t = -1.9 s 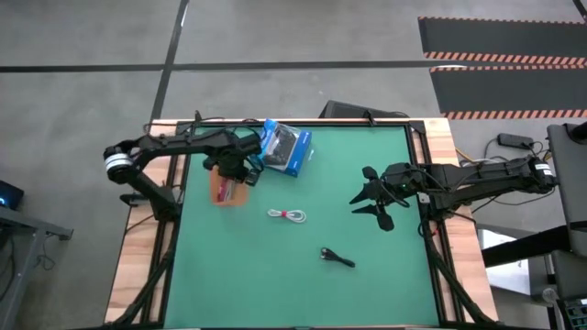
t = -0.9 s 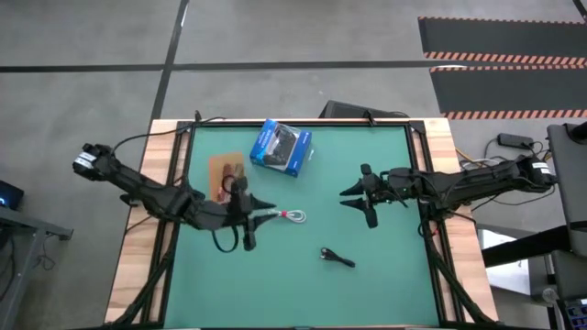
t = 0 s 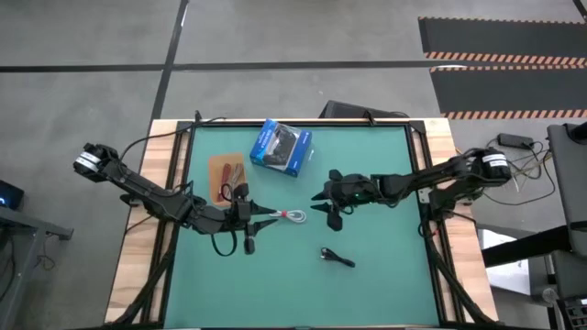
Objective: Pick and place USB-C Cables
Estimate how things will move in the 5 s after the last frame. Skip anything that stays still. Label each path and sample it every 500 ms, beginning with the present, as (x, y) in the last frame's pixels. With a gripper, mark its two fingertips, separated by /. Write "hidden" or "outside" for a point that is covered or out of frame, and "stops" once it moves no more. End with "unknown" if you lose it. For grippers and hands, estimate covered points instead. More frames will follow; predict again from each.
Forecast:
white coiled cable with red tie: (287, 215) (287, 215) (287, 215) (287, 215) (286, 215) (286, 215) (285, 215) (281, 209) (271, 196) (264, 188) (256, 181)
robot's left gripper: (276, 212)/(278, 218) (276, 212)/(277, 218) (276, 210)/(277, 216) (276, 208)/(277, 215) (275, 206)/(277, 212) (276, 206)/(277, 212) (274, 204)/(275, 211) (257, 191)/(258, 197) (241, 176)/(243, 182) (238, 173)/(240, 179) (236, 173)/(238, 179)
robot's right gripper: (310, 206)/(311, 200) (312, 216)/(312, 206) (298, 216)/(298, 203) (287, 219)/(288, 206) (285, 220)/(285, 210) (285, 217)/(285, 213) (285, 215)/(285, 213) (280, 210)/(280, 208) (270, 197)/(270, 196) (263, 189)/(263, 187) (258, 181)/(258, 180)

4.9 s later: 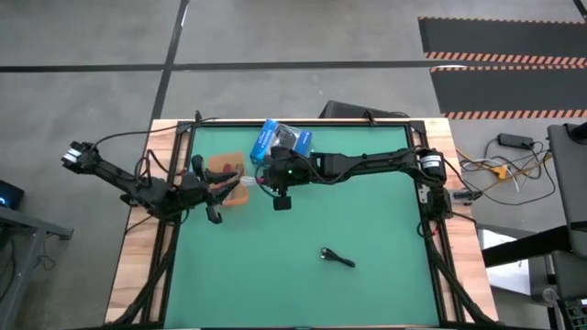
white coiled cable with red tie: (260, 182) (247, 178) (234, 173) (231, 170) (229, 168) (228, 167) (227, 168) (227, 171) (227, 175) stops
robot's right gripper: (261, 181)/(261, 180) (251, 178)/(251, 177) (239, 177)/(239, 176) (233, 172)/(234, 171) (230, 165)/(231, 164) (228, 165)/(229, 164) (225, 169)/(226, 168) (224, 168)/(225, 168) (226, 172)/(227, 171) stops

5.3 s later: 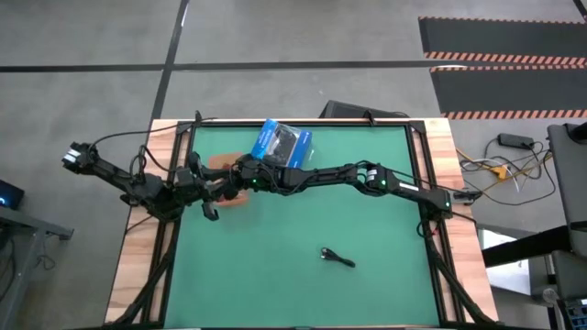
robot's left gripper: (232, 169)/(234, 175) (232, 170)/(234, 176) (232, 170)/(234, 176) (235, 172)/(237, 178) (245, 180)/(247, 186) (260, 190)/(262, 196) (282, 202)/(283, 208) (303, 213)/(305, 219) (312, 219)/(314, 226) stops
robot's right gripper: (225, 173)/(229, 171) (226, 174)/(231, 170) (244, 178)/(247, 173) (265, 204)/(266, 200) (289, 211)/(290, 207) (316, 206)/(316, 202) (333, 192)/(333, 189) (339, 187)/(340, 184) (349, 181)/(349, 178) (347, 218)/(346, 215) (346, 243)/(346, 240)

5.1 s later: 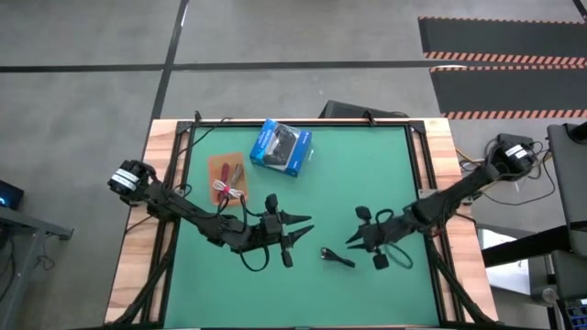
black coiled cable: (337, 258) (337, 258) (338, 259) (338, 258) (337, 256) (333, 247) (333, 237) (335, 228) (330, 227) (325, 229) (321, 225)
robot's left gripper: (312, 218)/(314, 225) (312, 219)/(314, 225) (312, 219)/(314, 225) (312, 219)/(314, 225) (311, 218)/(313, 224) (311, 220)/(313, 226) (312, 219)/(313, 225) (316, 223)/(319, 236) (321, 219)/(325, 234) (324, 220)/(327, 231) (325, 223)/(326, 228)
robot's right gripper: (347, 248)/(346, 245) (347, 259)/(346, 256) (347, 266)/(345, 253) (345, 269)/(343, 255) (341, 265)/(340, 258) (337, 255)/(337, 254) (334, 238)/(334, 236) (331, 227)/(331, 225) (324, 227)/(324, 226) (320, 229)/(320, 228) (320, 230)/(319, 224)

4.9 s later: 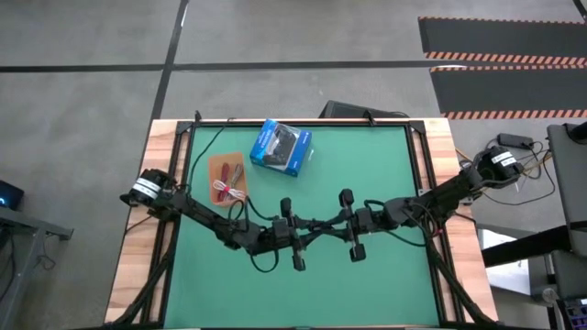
black coiled cable: (325, 228) (307, 214) (289, 200) (269, 187) (250, 174) (234, 164) (233, 167) (233, 168) (232, 170) stops
robot's left gripper: (325, 224)/(326, 228) (322, 219)/(324, 223) (287, 193)/(289, 195) (235, 173)/(238, 174) (224, 163)/(227, 164) (228, 168)/(231, 169) (227, 169)/(230, 169) stops
robot's right gripper: (320, 229)/(319, 226) (323, 227)/(322, 213) (338, 193)/(342, 181) (341, 191)/(345, 180) stops

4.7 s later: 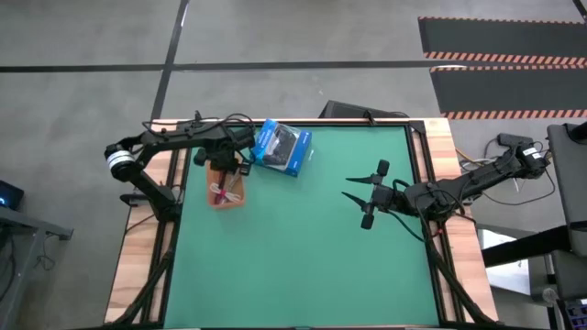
robot's left gripper: (225, 171)/(228, 172) (224, 172)/(228, 173) (224, 169)/(232, 172) (244, 171)/(250, 177) (254, 211)/(253, 222) (240, 211)/(240, 212) (232, 205)/(232, 205) (224, 189)/(224, 189) (227, 188)/(227, 188) stops
robot's right gripper: (342, 191)/(346, 180) (342, 191)/(346, 180) (342, 191)/(346, 180) (340, 216)/(340, 204) (332, 200)/(333, 191) (335, 185)/(335, 184) (347, 179)/(347, 179) (364, 175)/(364, 175) (372, 176)/(372, 176) (376, 179)/(376, 179) (371, 184)/(371, 184)

